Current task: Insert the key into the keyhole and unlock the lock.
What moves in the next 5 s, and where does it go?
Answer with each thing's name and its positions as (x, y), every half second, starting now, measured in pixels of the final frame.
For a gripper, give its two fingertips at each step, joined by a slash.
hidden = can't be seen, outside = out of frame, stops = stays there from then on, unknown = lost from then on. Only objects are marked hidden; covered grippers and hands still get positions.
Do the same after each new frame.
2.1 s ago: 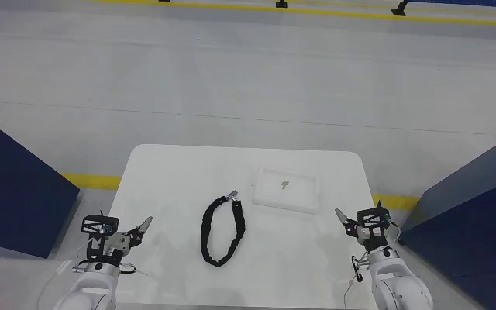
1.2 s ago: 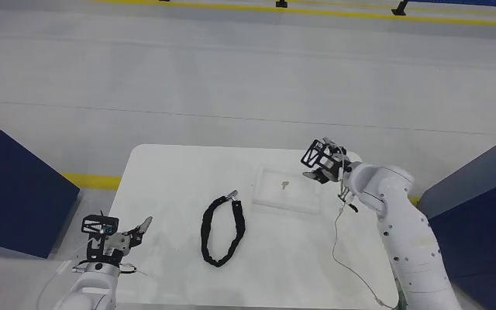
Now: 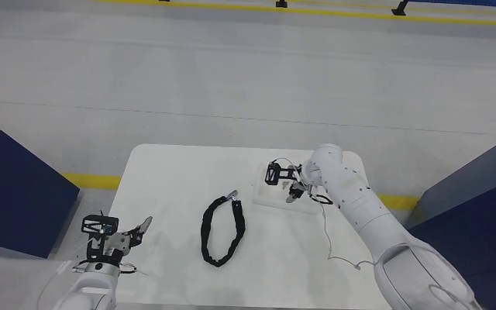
small metal key: (285, 184) (285, 184) (285, 184) (284, 186) (282, 177) (289, 169) (295, 160) (319, 189) (335, 212) (334, 220) (334, 220)
robot's left gripper: (102, 212)/(152, 218) (102, 212)/(152, 218) (102, 212)/(152, 218) (102, 212)/(152, 218) (102, 212)/(152, 218) (102, 212)/(152, 218) (102, 212)/(152, 218) (102, 212)/(152, 218) (102, 212)/(152, 218) (102, 212)/(152, 218) (120, 191)/(168, 206)
robot's right gripper: (287, 204)/(294, 169) (280, 196)/(287, 174) (280, 191)/(285, 177) (282, 188)/(283, 185) (280, 177)/(281, 177) (281, 172)/(281, 172) (298, 159)/(298, 159) (327, 186)/(327, 186) (343, 216)/(343, 216) stops

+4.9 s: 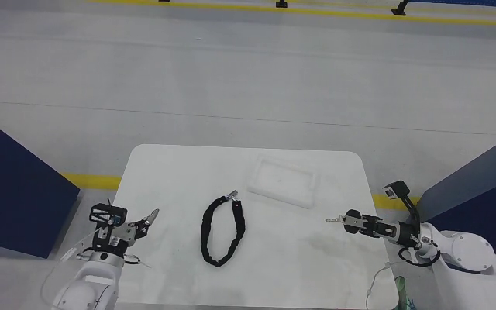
black chain lock: (222, 229) (222, 229) (222, 229) (222, 229) (222, 229) (222, 229) (223, 229) (223, 229) (223, 228) (223, 220) (223, 213)
robot's left gripper: (109, 200)/(159, 211) (172, 171)/(205, 199) (197, 175)/(221, 203) (202, 186)/(225, 211) (202, 187)/(226, 212) (209, 190)/(230, 217) (208, 196)/(229, 221) (215, 201)/(225, 211) (218, 206)/(219, 206) (219, 192)/(220, 192) (220, 185)/(220, 186)

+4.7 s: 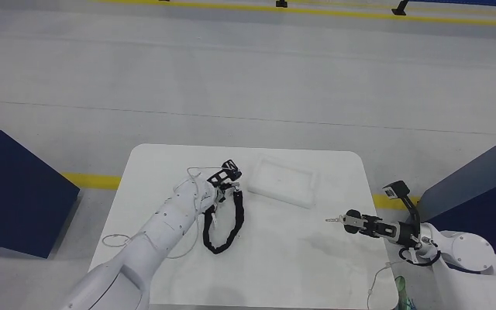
small metal key: (334, 220) (334, 220) (334, 220) (334, 220) (334, 220) (334, 220) (334, 220) (334, 220) (331, 224) (325, 230) (318, 237)
black chain lock: (223, 217) (223, 210) (222, 204) (226, 202) (236, 208) (246, 215) (250, 219) (246, 237) (241, 248) stops
robot's left gripper: (222, 188)/(222, 189) (214, 188)/(214, 188) (211, 183)/(212, 184) (214, 179)/(214, 180) (234, 171)/(234, 171) (252, 197)/(252, 198) (252, 200)/(252, 200) (245, 224)/(246, 224) (242, 239)/(242, 239) (237, 244)/(238, 245) (236, 231)/(237, 232)
robot's right gripper: (342, 219)/(342, 219) (342, 219)/(342, 219) (342, 219)/(342, 219) (342, 219)/(342, 219) (342, 219)/(342, 219) (342, 219)/(342, 219) (342, 219)/(342, 219) (342, 219)/(342, 219) (342, 219)/(342, 219) (337, 222)/(337, 222) (324, 238)/(324, 238)

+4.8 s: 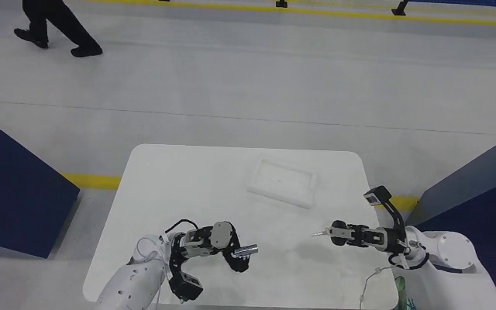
small metal key: (322, 233) (313, 242) (305, 250) (294, 247) (290, 246) (284, 247) (280, 248) (277, 250) (274, 251) stops
black chain lock: (237, 249) (239, 245) (241, 241) (244, 258) (245, 253) stops
robot's left gripper: (235, 234)/(236, 235) (235, 226)/(236, 227) (237, 227)/(238, 228) (243, 242)/(244, 242) stops
robot's right gripper: (329, 231)/(329, 231) (315, 248)/(315, 248) (314, 248)/(314, 247) (302, 244)/(302, 244) (298, 242)/(298, 242) (292, 243)/(292, 243) (289, 249)/(289, 249) (287, 251)/(287, 251) (282, 248)/(282, 248) (282, 251)/(282, 250) (281, 252)/(281, 252)

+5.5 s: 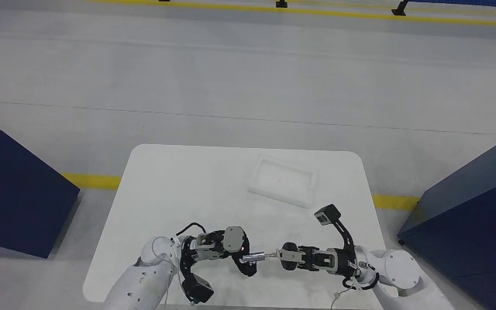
small metal key: (272, 254) (272, 253) (270, 254) (268, 253) (265, 251) (263, 248) (264, 244) (265, 244) (266, 244) (265, 244) (261, 246)
black chain lock: (245, 254) (246, 253) (245, 250) (244, 249) (242, 246) (239, 242) (238, 240) (237, 240) (237, 239) (236, 238) (234, 235)
robot's left gripper: (246, 239)/(247, 240) (247, 238)/(248, 239) (248, 236)/(248, 237) (247, 234)/(247, 234) (247, 232)/(247, 232) (240, 222)/(240, 222) (239, 221)/(240, 222) (238, 220)/(238, 220) stops
robot's right gripper: (279, 255)/(279, 255) (279, 253)/(279, 253) (276, 255)/(276, 255) (273, 254)/(273, 254) (268, 255)/(268, 255) (268, 247)/(268, 247) (275, 242)/(270, 247) (280, 242)/(275, 246) (276, 244)/(275, 245) (272, 245)/(272, 245) (265, 253)/(265, 253)

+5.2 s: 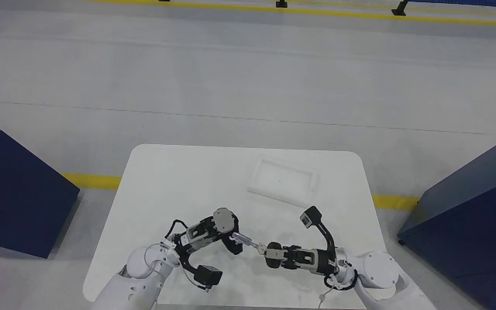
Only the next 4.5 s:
black chain lock: (233, 234) (233, 235) (233, 236) (233, 236) (234, 236) (234, 236) (234, 236) (234, 237) (235, 240) (234, 252)
robot's right gripper: (264, 253)/(264, 253) (261, 251)/(261, 251) (260, 249)/(260, 249) (256, 248)/(256, 248) (258, 247)/(258, 248) (259, 246)/(259, 247) (260, 240)/(260, 240) (258, 248)/(258, 249) stops

